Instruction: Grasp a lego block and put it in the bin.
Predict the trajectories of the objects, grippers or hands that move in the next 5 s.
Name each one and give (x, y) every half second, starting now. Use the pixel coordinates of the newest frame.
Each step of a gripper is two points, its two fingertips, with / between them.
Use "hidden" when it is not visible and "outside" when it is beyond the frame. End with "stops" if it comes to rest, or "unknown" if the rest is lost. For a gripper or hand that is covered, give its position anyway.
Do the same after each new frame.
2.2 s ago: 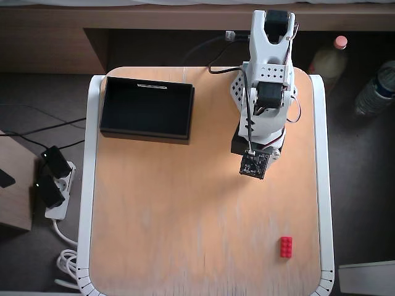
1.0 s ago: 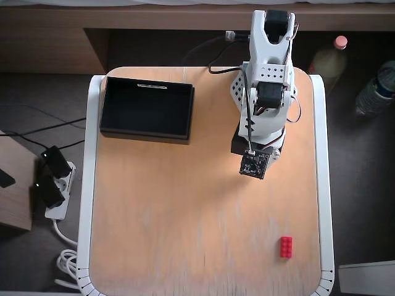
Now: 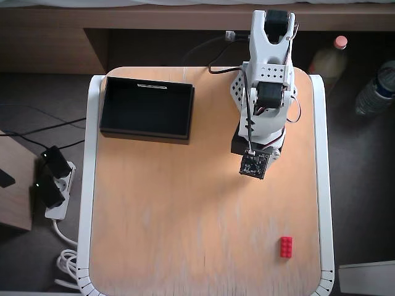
gripper: (262, 221)/(262, 221) (262, 221)/(262, 221) (262, 221)/(262, 221) (263, 224)/(263, 223) (264, 239)/(264, 239) (270, 266)/(270, 266) (294, 293)/(293, 293) outside outside outside outside

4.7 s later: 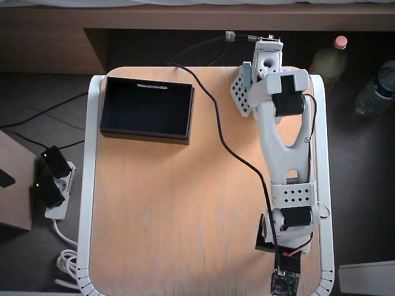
red lego block: hidden hidden hidden hidden hidden hidden (189, 213) (151, 162) (137, 113) (146, 104) (144, 102)
gripper: outside outside outside outside outside outside (151, 272)/(152, 269) (80, 193)/(83, 192) (51, 122)/(54, 122) (56, 106)/(60, 107) (59, 99)/(63, 100)

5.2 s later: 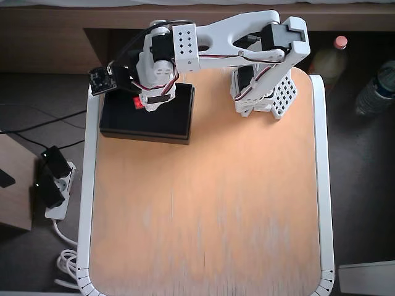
gripper: (58, 97)/(62, 99) (58, 98)/(63, 100) (58, 95)/(64, 97) (83, 125)/(83, 126) (177, 185)/(177, 185) (253, 201)/(252, 201) (264, 215)/(264, 215) (263, 221)/(263, 221) stops

